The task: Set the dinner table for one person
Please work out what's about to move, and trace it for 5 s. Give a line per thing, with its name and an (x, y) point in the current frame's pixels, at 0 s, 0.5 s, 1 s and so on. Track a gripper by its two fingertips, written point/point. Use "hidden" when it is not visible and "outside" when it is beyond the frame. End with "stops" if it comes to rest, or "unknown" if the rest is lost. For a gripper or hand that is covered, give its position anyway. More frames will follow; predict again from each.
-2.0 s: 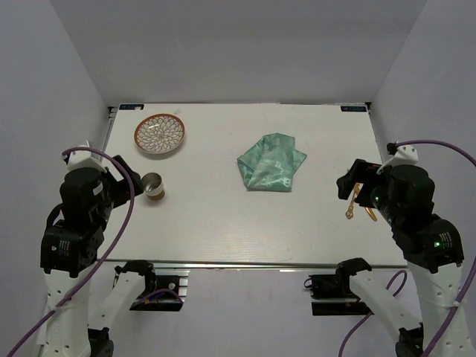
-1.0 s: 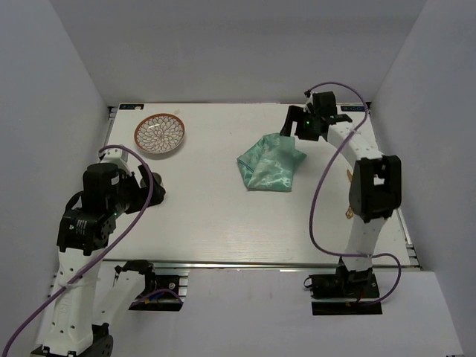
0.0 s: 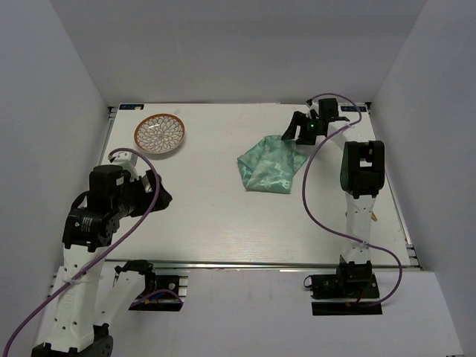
green satin placemat: (271, 164) (270, 157) (261, 157) (261, 176) (265, 184) stops
robot's left gripper: (145, 202)/(170, 196) (146, 201)/(171, 196) (151, 194)/(175, 188) (163, 196)/(184, 189) (174, 207)/(193, 198) (174, 207)/(193, 199) (176, 212)/(195, 203) (177, 212)/(196, 203) (199, 210)/(215, 198) (224, 203)/(238, 189) (232, 201)/(239, 194)
robot's right gripper: (283, 138)/(295, 142) (286, 138)/(286, 138) (261, 145)/(261, 145) (274, 194)/(286, 194) (276, 189)/(296, 189) (264, 177)/(282, 171) (251, 169)/(264, 163) (259, 172)/(261, 171) (265, 169)/(265, 169) stops

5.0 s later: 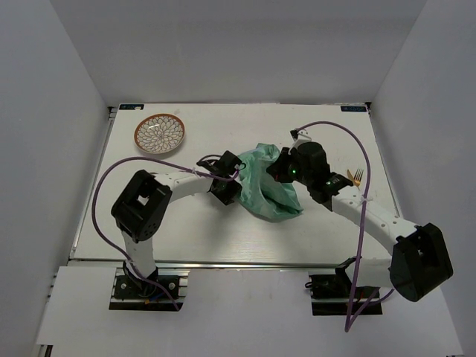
green satin placemat: (267, 184) (269, 184) (256, 173) (255, 177) (264, 176) (261, 96) (257, 164) (259, 176) (259, 174) (257, 161) (257, 159)
robot's left gripper: (232, 201)/(239, 194) (239, 197)/(239, 197) (220, 151)/(220, 151) (138, 139)/(138, 139) (196, 102)/(196, 102) (171, 71)/(171, 71) (173, 208)/(188, 194) (176, 179)/(195, 166) (197, 180)/(217, 173) (197, 183)/(218, 176) (196, 179)/(216, 173)
robot's right gripper: (267, 169)/(267, 169) (268, 170)/(268, 170) (294, 154)/(294, 154) (354, 150)/(354, 150) (320, 119)/(320, 119) (343, 62)/(343, 62) (320, 185)/(338, 195) (311, 167)/(331, 177) (297, 181)/(318, 186) (290, 160)/(310, 163) (292, 162)/(312, 165)

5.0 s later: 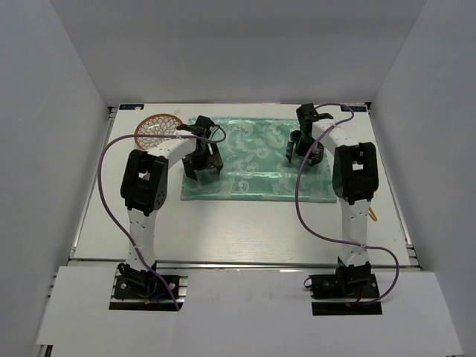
patterned plate with brown rim: (159, 134) (159, 134) (159, 134) (159, 134) (159, 134) (159, 134) (159, 134) (161, 132) (164, 102) (239, 135) (260, 147)
robot's left gripper: (196, 179)/(217, 173) (195, 180)/(216, 173) (196, 183)/(217, 175) (191, 150)/(212, 142) (141, 130)/(160, 113) (126, 151)/(140, 133) (140, 160)/(150, 145) (147, 147)/(148, 145) (140, 120)/(141, 119) (230, 139)/(231, 138) (239, 152)/(240, 151)
robot's right gripper: (292, 162)/(312, 165) (292, 161)/(312, 165) (291, 160)/(311, 163) (292, 147)/(312, 151) (307, 134)/(329, 138) (297, 177)/(313, 175) (296, 201)/(307, 191) (296, 203)/(307, 192) (301, 203)/(314, 193) (306, 204)/(321, 198) (308, 211)/(323, 206)

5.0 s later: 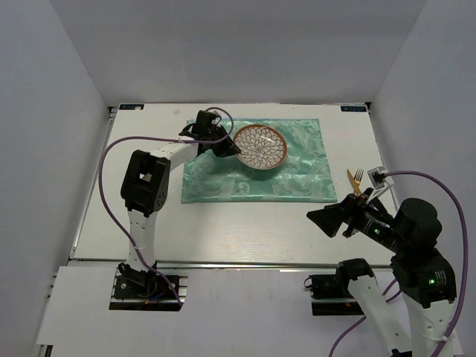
metal cup: hidden hidden (152, 186) (152, 186) (152, 186) (153, 186) (155, 185) (201, 173) (229, 175) (229, 177) (239, 162)
robot's left gripper: (239, 152)/(240, 151) (239, 157)/(240, 156) (230, 156)/(246, 145) (149, 160)/(167, 140) (128, 198)/(143, 180) (139, 194)/(145, 187) (145, 188)/(146, 188) (189, 161)/(189, 161) (220, 174)/(221, 174) (221, 174)/(224, 173) (192, 172)/(215, 161)
robot's right gripper: (308, 211)/(323, 206) (308, 214)/(324, 208) (307, 215)/(322, 209) (304, 207)/(322, 207) (299, 203)/(315, 201) (294, 204)/(310, 204) (285, 181)/(302, 179) (244, 152)/(268, 147) (232, 169)/(249, 164) (242, 170)/(242, 170) (250, 159)/(250, 159)

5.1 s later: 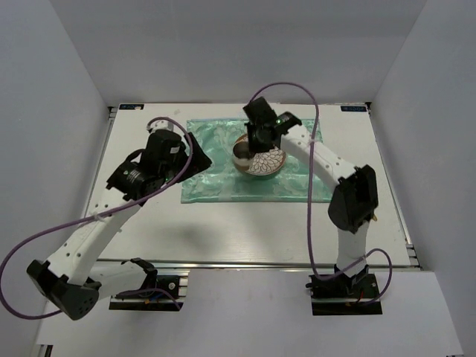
metal cup: (243, 155) (287, 124) (301, 123) stops
robot's left gripper: (187, 172)/(210, 161) (175, 198)/(200, 193) (183, 209)/(207, 207) (179, 206)/(204, 203) (166, 197)/(192, 194) stops
robot's right gripper: (254, 151)/(254, 151) (312, 121)/(312, 121) (312, 124)/(312, 124) (310, 104)/(330, 112) (343, 183)/(365, 194) (348, 186)/(369, 198) (361, 167)/(385, 169) (356, 205)/(379, 202) (357, 197)/(378, 194) (360, 201)/(378, 198) (361, 200)/(374, 198)

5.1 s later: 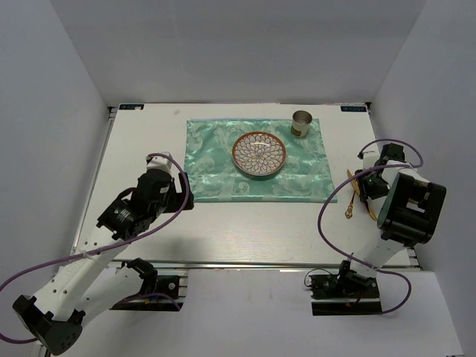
gold knife: (361, 196) (365, 191) (365, 178) (356, 152) (319, 158) (315, 166) stops
robot's right gripper: (362, 200)/(372, 198) (367, 198)/(367, 198) (368, 181)/(369, 181) (356, 150)/(357, 150) (320, 168)/(321, 168) (316, 174)/(317, 174) (314, 170)/(315, 170) (303, 166)/(324, 168) (337, 160)/(356, 174) (346, 182)/(357, 194) (353, 186)/(353, 186)

